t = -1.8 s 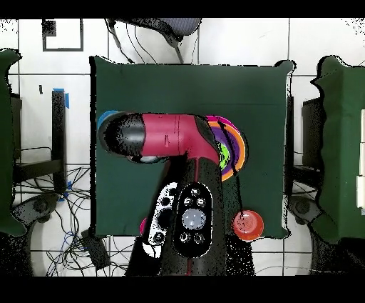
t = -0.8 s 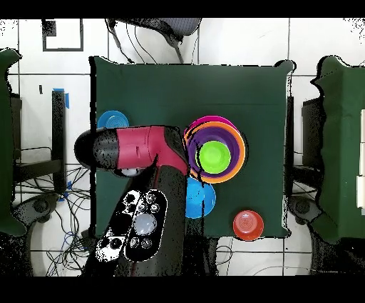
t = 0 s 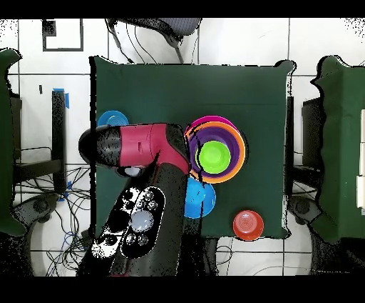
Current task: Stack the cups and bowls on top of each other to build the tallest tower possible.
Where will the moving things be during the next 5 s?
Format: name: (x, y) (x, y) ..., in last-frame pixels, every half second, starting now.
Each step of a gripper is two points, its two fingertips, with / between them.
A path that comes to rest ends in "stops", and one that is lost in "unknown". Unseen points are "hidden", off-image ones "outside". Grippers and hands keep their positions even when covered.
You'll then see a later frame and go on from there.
gripper: (158, 158)/(170, 160) (161, 165)/(172, 167) (165, 170)/(174, 172) (166, 180)/(176, 183) (170, 189)/(180, 192) (174, 192)/(183, 195) (175, 193)/(184, 196) (175, 196)/(184, 198) (178, 200)/(187, 203) stops

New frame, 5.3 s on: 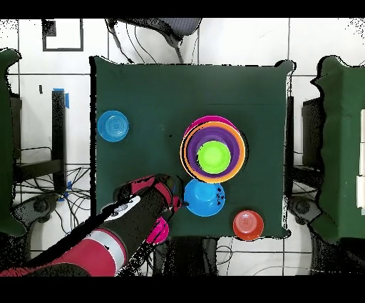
blue plastic bowl: (204, 197) (205, 198) (205, 198) (205, 198) (205, 198) (205, 198) (205, 198) (205, 198) (205, 198) (205, 199) (204, 205)
gripper: (177, 201)/(185, 203) (176, 199)/(184, 202) (175, 199)/(183, 201) (175, 199)/(184, 201) (175, 198)/(184, 200) (177, 197)/(185, 199) (179, 194)/(187, 197) (185, 195)/(185, 195) (185, 195)/(185, 195) (185, 195)/(185, 195) (184, 200)/(184, 200)

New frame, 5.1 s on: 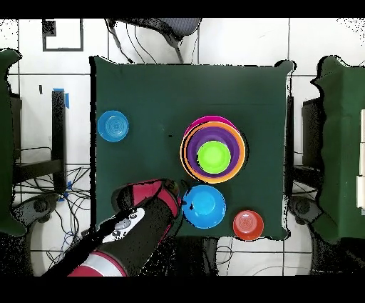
blue plastic bowl: (204, 206) (204, 214) (204, 218) (201, 226) (197, 238) (197, 247) (200, 242) (209, 226) (214, 213) (217, 187) (217, 165)
gripper: (183, 202)/(183, 202) (183, 208)/(183, 208) (183, 211)/(183, 211) (179, 216)/(179, 216) (174, 227)/(174, 227) (172, 235)/(172, 235) (175, 228)/(175, 228) (184, 210)/(184, 210) (187, 197)/(187, 197) (189, 169)/(189, 169) (183, 148)/(183, 148)

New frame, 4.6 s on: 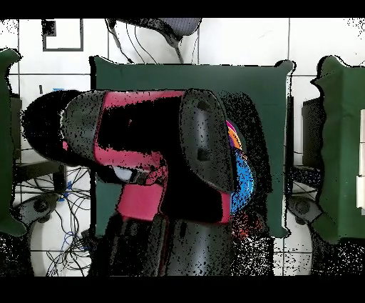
blue plastic bowl: (218, 182) (217, 161) (215, 149) (206, 146) (186, 145) (184, 135) (184, 127) (185, 124) (187, 123) (190, 124) (192, 124)
gripper: (188, 165)/(188, 165) (182, 146)/(182, 146) (179, 133)/(179, 133) (171, 130)/(171, 130) (152, 132)/(152, 132) (149, 122)/(149, 122) (149, 115)/(149, 115) (153, 113)/(153, 113) (157, 116)/(157, 116) (159, 116)/(159, 116) (161, 116)/(161, 116)

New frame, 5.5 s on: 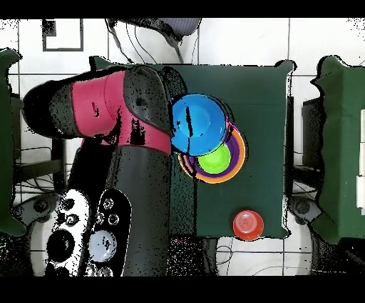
blue plastic bowl: (197, 125) (208, 130) (214, 135) (221, 140) (228, 145) (233, 146) (235, 147) (234, 151) (233, 158) stops
gripper: (165, 116)/(165, 116) (178, 120)/(178, 120) (185, 126)/(185, 126) (191, 133)/(191, 133) (199, 137)/(199, 137) (203, 137)/(203, 137) (205, 139)/(205, 139) (205, 143)/(205, 143) (204, 149)/(204, 149) stops

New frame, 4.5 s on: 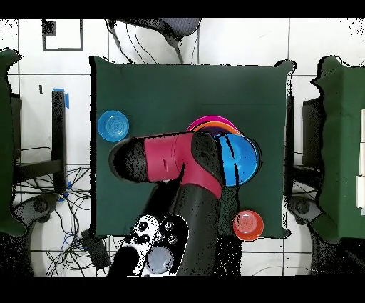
blue plastic bowl: (233, 160) (233, 160) (229, 159) (224, 159) (224, 161) (228, 162) (225, 162) (220, 162) stops
gripper: (204, 152)/(204, 152) (204, 152)/(204, 152) (201, 152)/(201, 152) (197, 154)/(197, 154) (198, 156)/(198, 156) (201, 156)/(201, 156) (200, 156)/(200, 156) (194, 158)/(194, 158) (190, 158)/(190, 158) stops

